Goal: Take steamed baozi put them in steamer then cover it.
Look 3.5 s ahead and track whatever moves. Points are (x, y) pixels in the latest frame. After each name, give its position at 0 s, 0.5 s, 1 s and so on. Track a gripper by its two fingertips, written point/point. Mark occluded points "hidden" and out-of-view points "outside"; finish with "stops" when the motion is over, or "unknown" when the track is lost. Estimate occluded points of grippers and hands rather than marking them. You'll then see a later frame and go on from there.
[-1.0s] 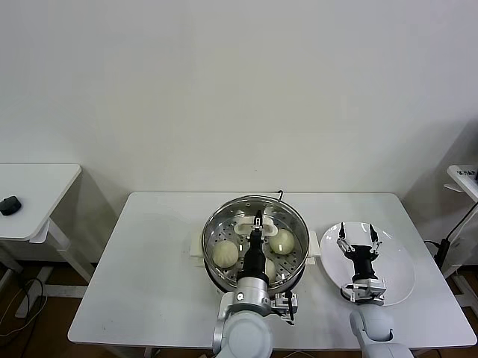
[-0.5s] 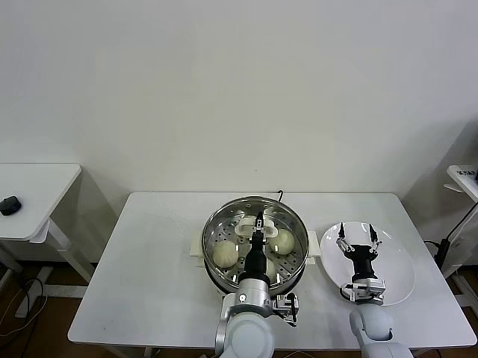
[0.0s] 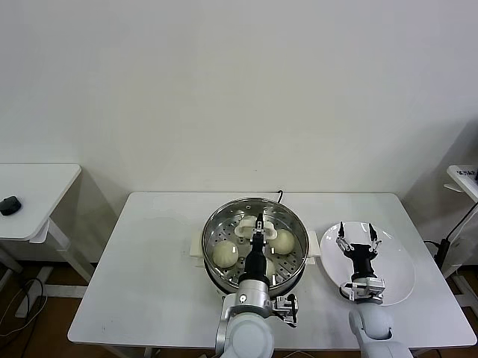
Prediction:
robot's left gripper: (261, 213)/(261, 216) (260, 214)/(260, 217) (261, 209)/(260, 224) (258, 215)/(258, 236) (234, 195)/(247, 219) (171, 176)/(202, 192) (140, 198)/(173, 206) (131, 214)/(164, 219)

